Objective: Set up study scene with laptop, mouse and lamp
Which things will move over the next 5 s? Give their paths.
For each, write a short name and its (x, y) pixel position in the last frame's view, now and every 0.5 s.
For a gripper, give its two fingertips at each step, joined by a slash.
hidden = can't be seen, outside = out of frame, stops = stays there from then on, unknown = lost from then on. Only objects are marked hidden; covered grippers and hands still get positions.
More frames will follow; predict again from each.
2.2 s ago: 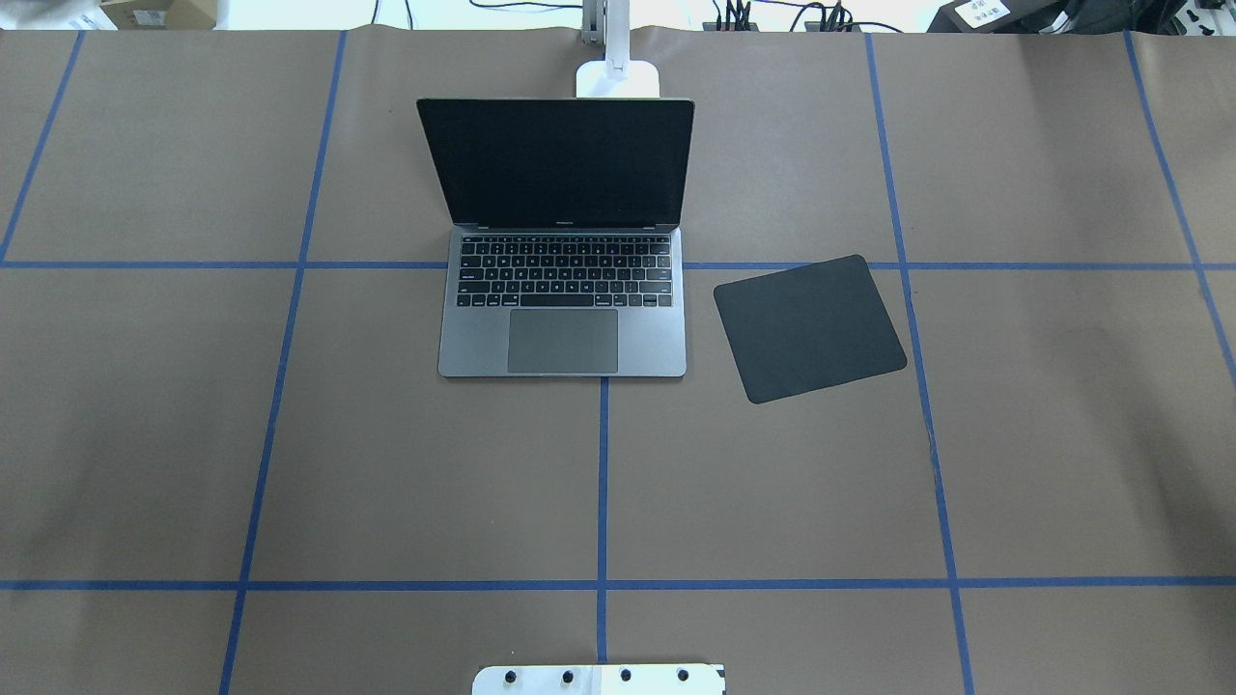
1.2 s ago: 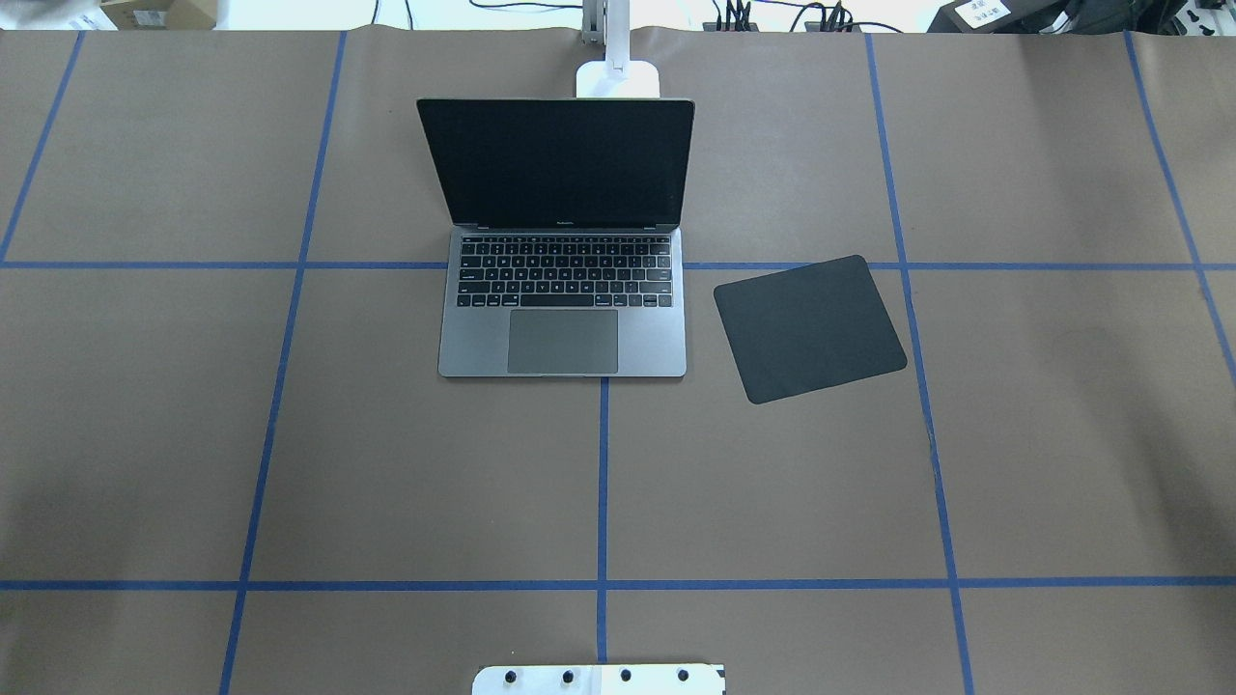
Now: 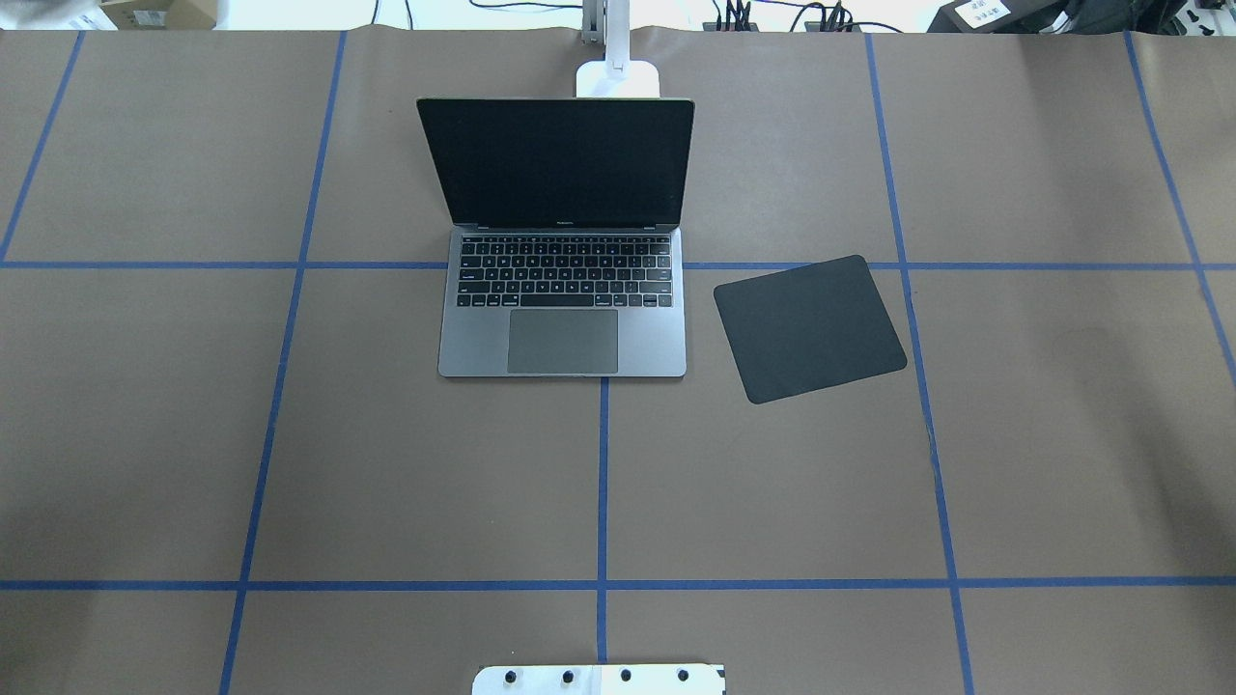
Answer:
white computer mouse: hidden hidden hidden hidden hidden hidden (42, 642) (193, 566) (406, 457) (577, 374) (666, 346)
robot's left gripper: outside outside outside outside outside outside (14, 664)/(61, 662) (185, 567)/(234, 561) (386, 460)/(440, 450) (570, 369)/(625, 359) (685, 321)/(737, 310)

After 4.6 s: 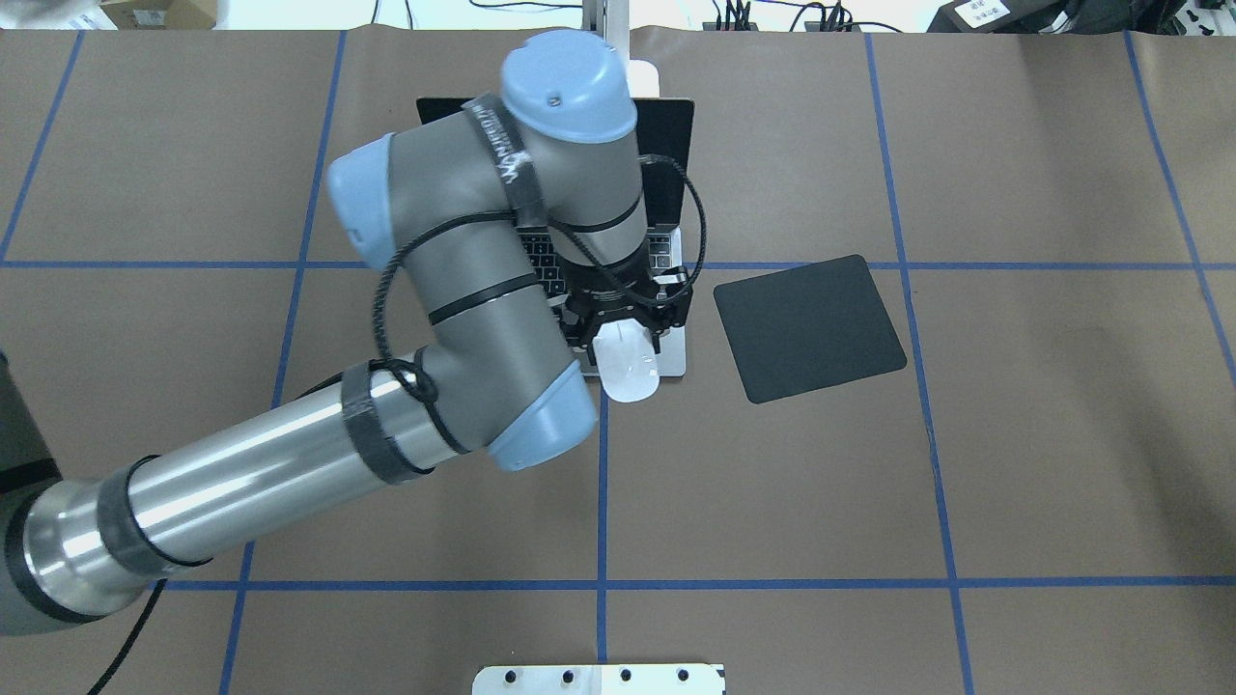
white computer mouse: (620, 353) (682, 344) (744, 334) (776, 338) (779, 346) (778, 347) hidden (778, 347) stops
robot's left gripper: (608, 351)/(662, 341) (703, 320)/(753, 309) (744, 331)/(791, 319) (760, 344)/(805, 331) (767, 351)/(812, 337) (763, 349)/(823, 329) (781, 342)/(854, 319) (734, 354)/(815, 337) (493, 323)/(576, 326) (224, 251)/(300, 277) outside

